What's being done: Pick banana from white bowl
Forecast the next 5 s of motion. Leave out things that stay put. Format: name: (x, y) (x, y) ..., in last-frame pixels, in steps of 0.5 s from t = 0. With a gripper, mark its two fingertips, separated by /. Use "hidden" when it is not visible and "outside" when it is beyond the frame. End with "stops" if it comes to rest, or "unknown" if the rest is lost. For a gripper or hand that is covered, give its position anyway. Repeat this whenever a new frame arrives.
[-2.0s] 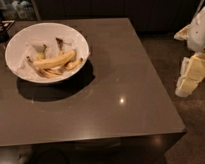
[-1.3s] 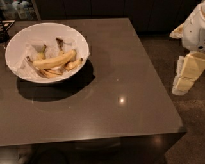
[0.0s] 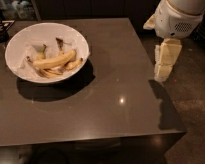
robot gripper: (160, 79)/(144, 28) (146, 68)/(131, 18) (138, 60)/(121, 11) (131, 58)/(113, 13) (124, 57)/(104, 15) (114, 55)/(95, 16) (100, 52)/(82, 15) (87, 50)/(71, 15) (84, 50)/(68, 16) (75, 51)/(60, 18) (68, 54)/(54, 21)

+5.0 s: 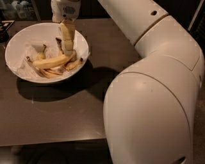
robot gripper: (68, 54)/(54, 21) (68, 59)/(55, 27) (70, 64)/(61, 33) (72, 63)/(62, 34) (67, 63)/(57, 34) (63, 63)/(52, 35) (60, 65)/(49, 37) (63, 65)/(52, 36) (66, 63)/(55, 34) stops

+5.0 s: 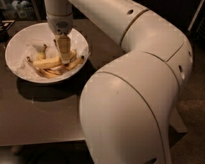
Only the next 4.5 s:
yellow banana: (54, 61) (54, 61) (54, 61) (54, 61) (53, 61) (56, 59) (61, 55) (65, 52) (68, 52) (71, 52)
robot gripper: (66, 62)/(54, 34) (64, 65)/(53, 38) (62, 68)/(54, 43) (61, 70)/(54, 48) (60, 69)/(56, 55) (62, 66)/(59, 57) (67, 63)/(64, 54) (72, 61)/(69, 52) (76, 62)/(73, 51) (79, 62)/(76, 51)

